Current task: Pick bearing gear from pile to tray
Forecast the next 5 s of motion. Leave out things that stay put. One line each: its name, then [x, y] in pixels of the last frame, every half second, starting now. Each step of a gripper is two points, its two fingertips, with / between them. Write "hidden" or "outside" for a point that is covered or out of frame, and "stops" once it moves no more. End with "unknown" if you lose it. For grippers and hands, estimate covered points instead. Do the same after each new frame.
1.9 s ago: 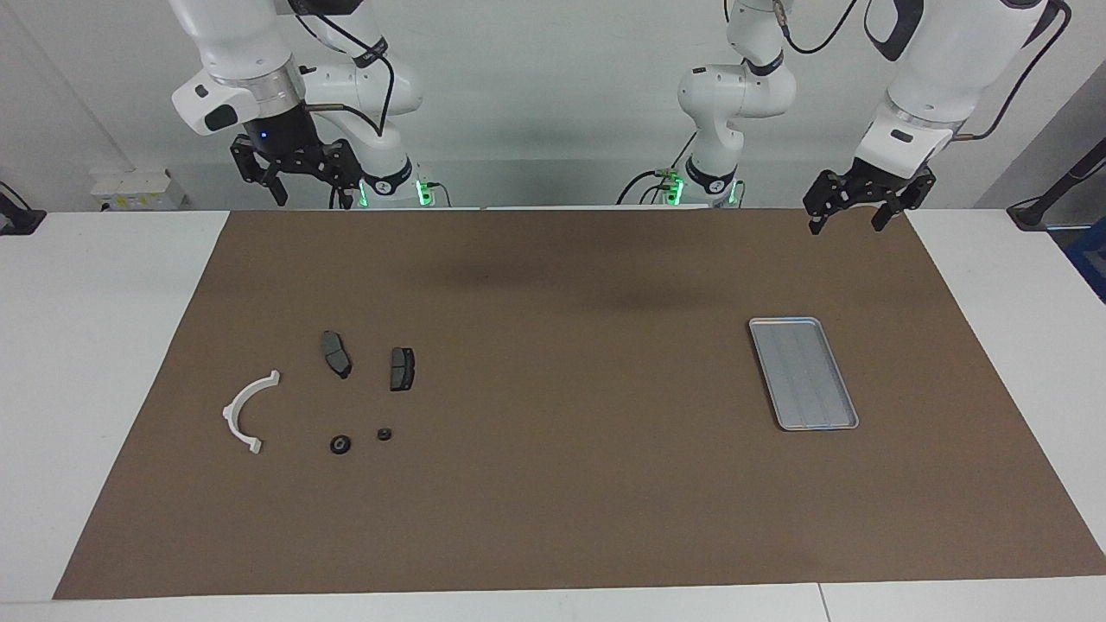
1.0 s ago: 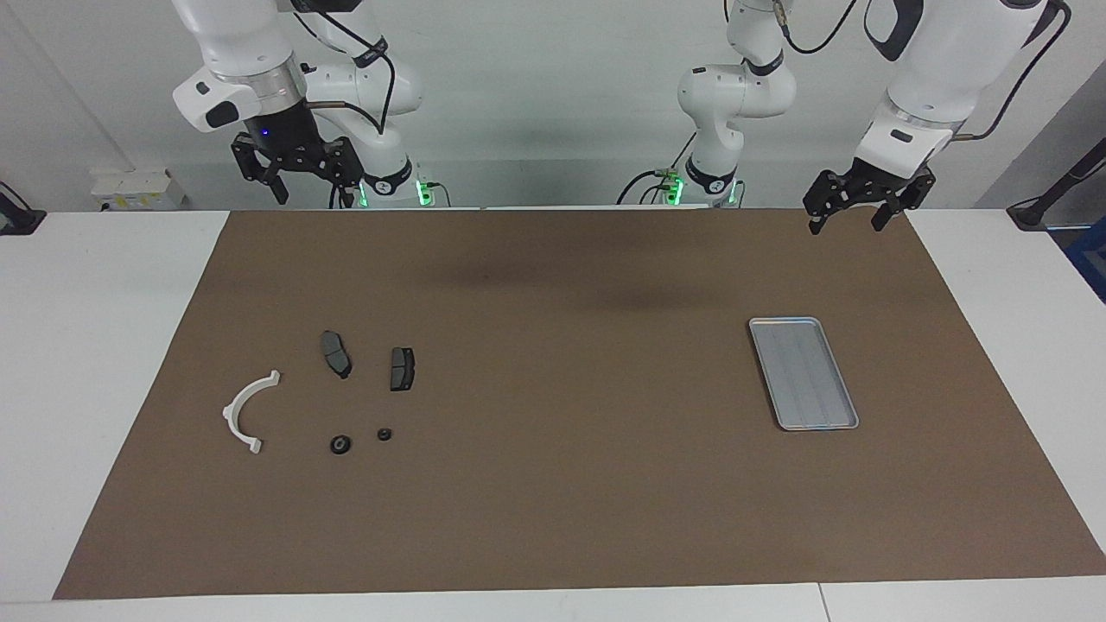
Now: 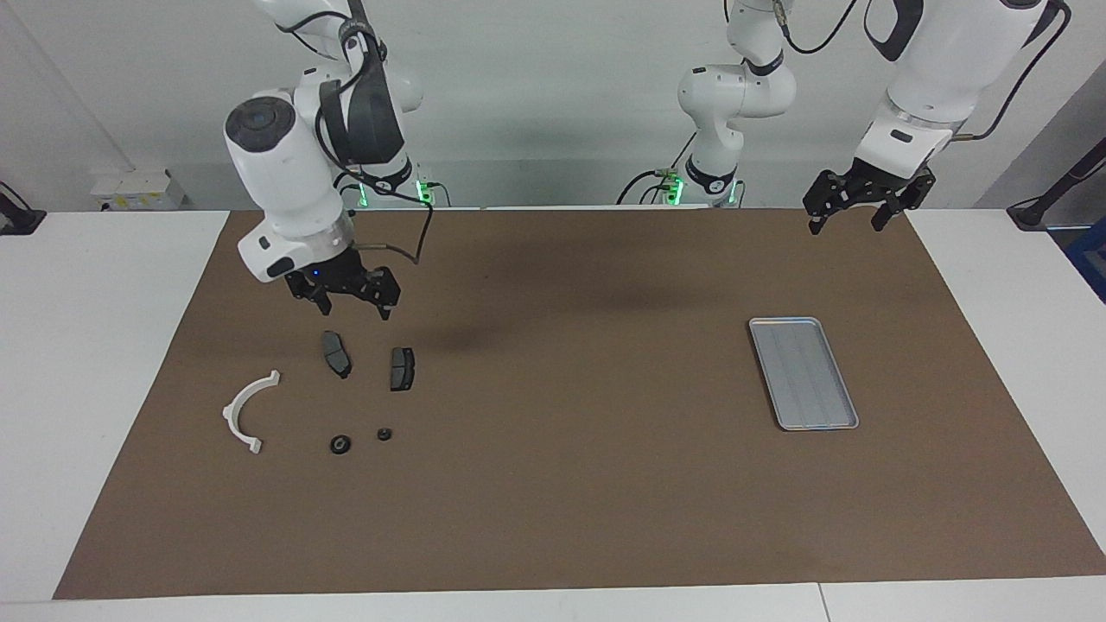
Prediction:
small black bearing gear: [384, 434] [384, 434] [384, 434] [384, 434] [384, 434] [384, 434] [389, 404] [427, 352] [538, 321] [596, 331] [596, 357]
robot's right gripper: [329, 311]/[384, 316] [363, 379]/[413, 387] [363, 412]/[410, 423] [361, 426]/[404, 436] [364, 433]/[395, 441] [374, 437]/[386, 440] [368, 430]/[380, 433] [403, 341]/[417, 345] [551, 306]/[561, 313] [594, 326]/[603, 334] [590, 354]/[599, 361]

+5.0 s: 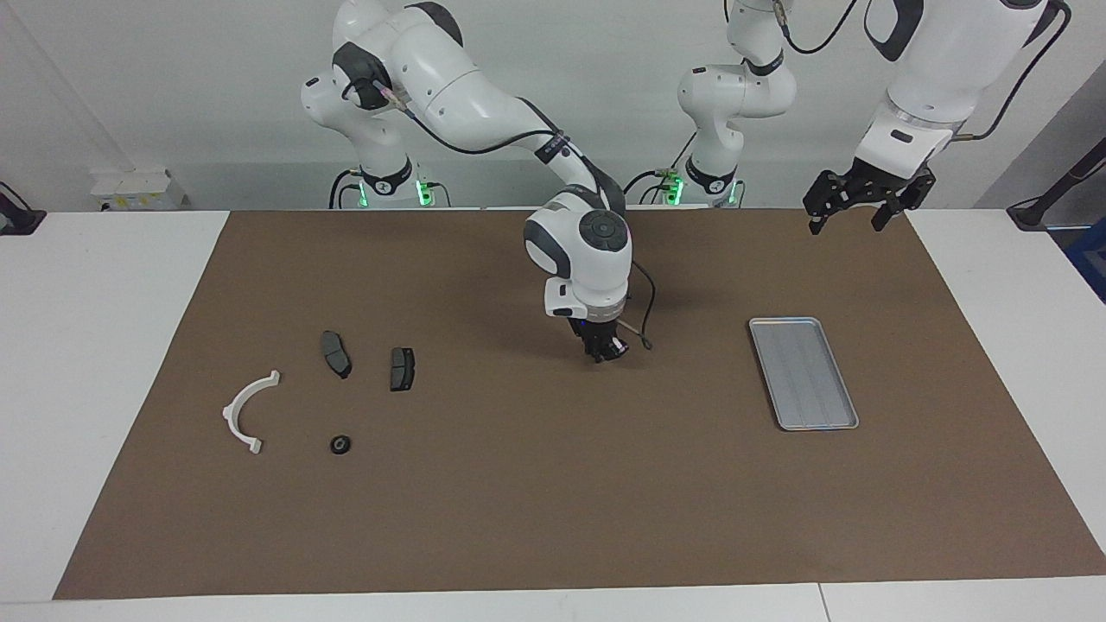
small black bearing gear: [596, 358] [596, 355] [594, 352] [594, 352] [594, 352] [594, 352] [594, 352] [594, 352] [594, 352] [594, 352] [637, 355]
large black bearing gear: [340, 444] [340, 444] [340, 444] [340, 444] [340, 444] [340, 444] [340, 444] [340, 444] [338, 442] [340, 414] [372, 381]
robot's left gripper: [818, 229]/[876, 225] [818, 229]/[876, 225] [819, 223]/[877, 218] [799, 206]/[853, 196] [739, 226]/[791, 217] [625, 291]/[670, 284] [594, 331]/[636, 322] [581, 350]/[623, 341] [577, 356]/[620, 347] [578, 358]/[616, 350] [592, 359]/[603, 357]
robot's right gripper: [590, 354]/[599, 361] [577, 349]/[597, 367] [499, 353]/[539, 381] [348, 386]/[402, 396] [309, 409]/[359, 420] [307, 431]/[353, 443] [313, 434]/[358, 447] [321, 441]/[351, 449] [325, 443]/[343, 448] [322, 418]/[340, 423] [362, 360]/[382, 365]

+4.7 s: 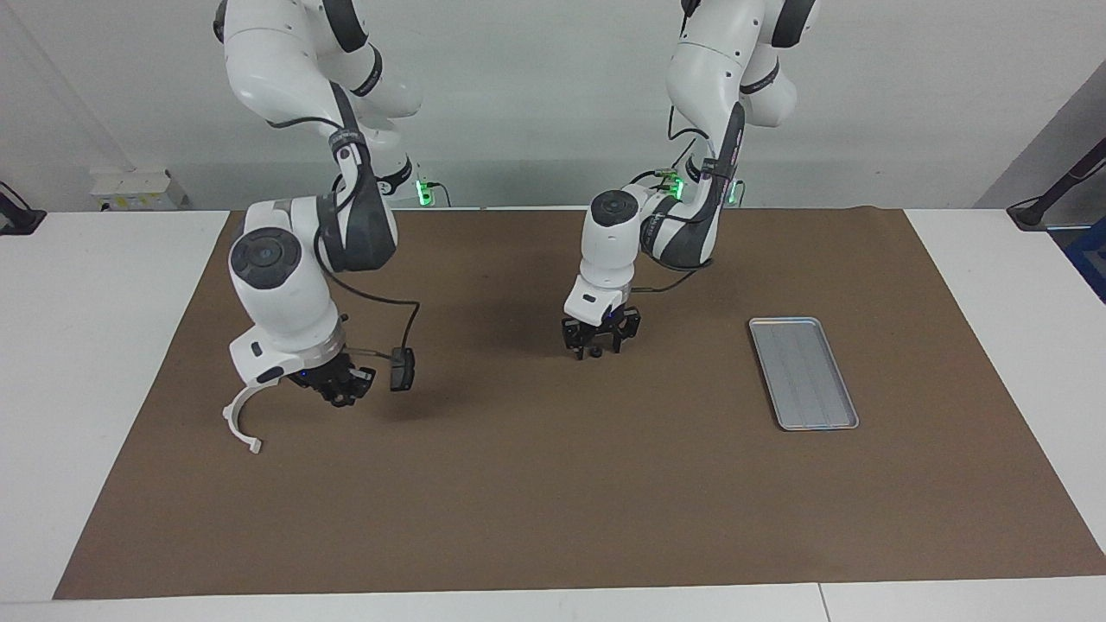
small black bearing gear: [594, 352] [659, 357] [748, 357] [808, 354] [788, 346] [777, 343] stops
large black bearing gear: [342, 399] [388, 371] [438, 351] [514, 339] [580, 334] [593, 353] stops
robot's left gripper: [579, 358]/[614, 351] [598, 361]/[609, 359] [785, 356]/[798, 355] [809, 355]/[821, 355] [792, 347]/[803, 347] [772, 348]/[783, 348] [771, 348]/[782, 348] [770, 347]/[789, 347] [746, 352]/[787, 351] [617, 339]/[659, 337] [576, 346]/[617, 342]
robot's right gripper: [331, 395]/[351, 399] [383, 354]/[402, 361] [411, 347]/[428, 355] [504, 332]/[519, 343] [568, 328]/[582, 338] [589, 351]/[601, 361] [581, 352]/[599, 366] [548, 359]/[582, 388] [435, 390]/[482, 409] [362, 401]/[416, 413] [356, 398]/[411, 407]

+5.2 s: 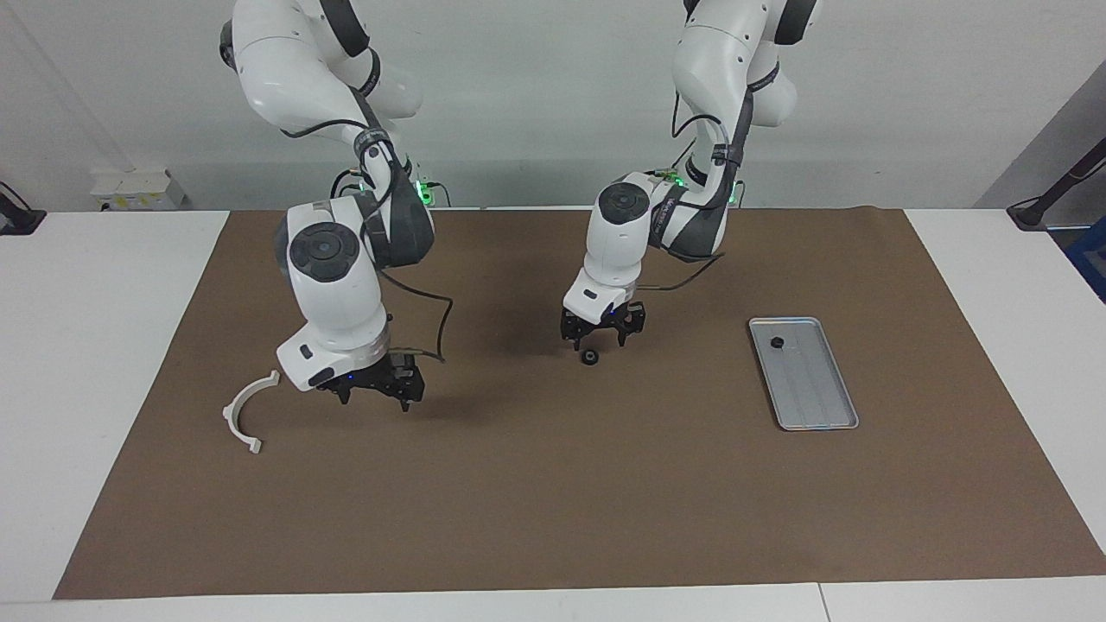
large black bearing gear: [589, 358] [589, 358] [589, 358] [589, 358] [589, 358] [589, 358] [602, 363] [711, 369] [819, 375] [803, 382] [800, 384]
robot's left gripper: [577, 349]/[618, 345] [575, 355]/[616, 351] [573, 359]/[613, 355] [571, 357]/[607, 354] [572, 357]/[608, 354] [577, 359]/[601, 357] [593, 367]/[609, 365] [741, 364]/[759, 363] [815, 377]/[833, 376] [798, 381]/[816, 381] [793, 385]/[811, 385]
robot's right gripper: [347, 400]/[403, 407] [312, 379]/[371, 381] [268, 289]/[333, 291] [271, 225]/[334, 228] [281, 220]/[343, 224] stops

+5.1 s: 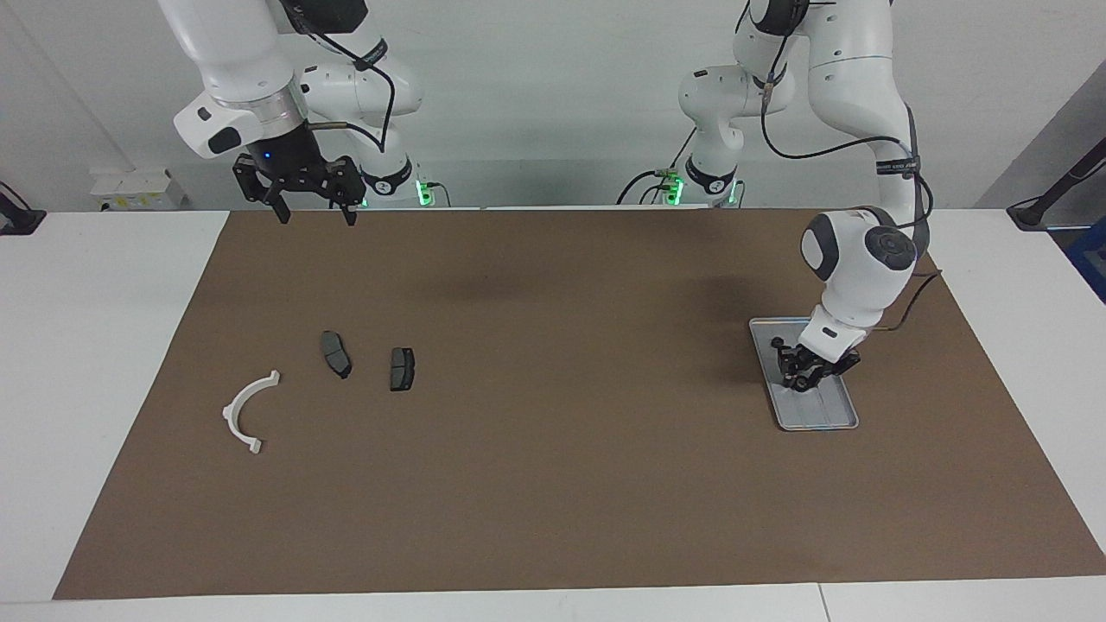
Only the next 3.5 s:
robot's left gripper: [790, 384]/[812, 384] [809, 360]/[859, 359] [869, 279]/[926, 275] [883, 234]/[938, 229] [880, 234]/[936, 229] [879, 234]/[934, 230] [873, 225]/[928, 221] [872, 215]/[927, 211]

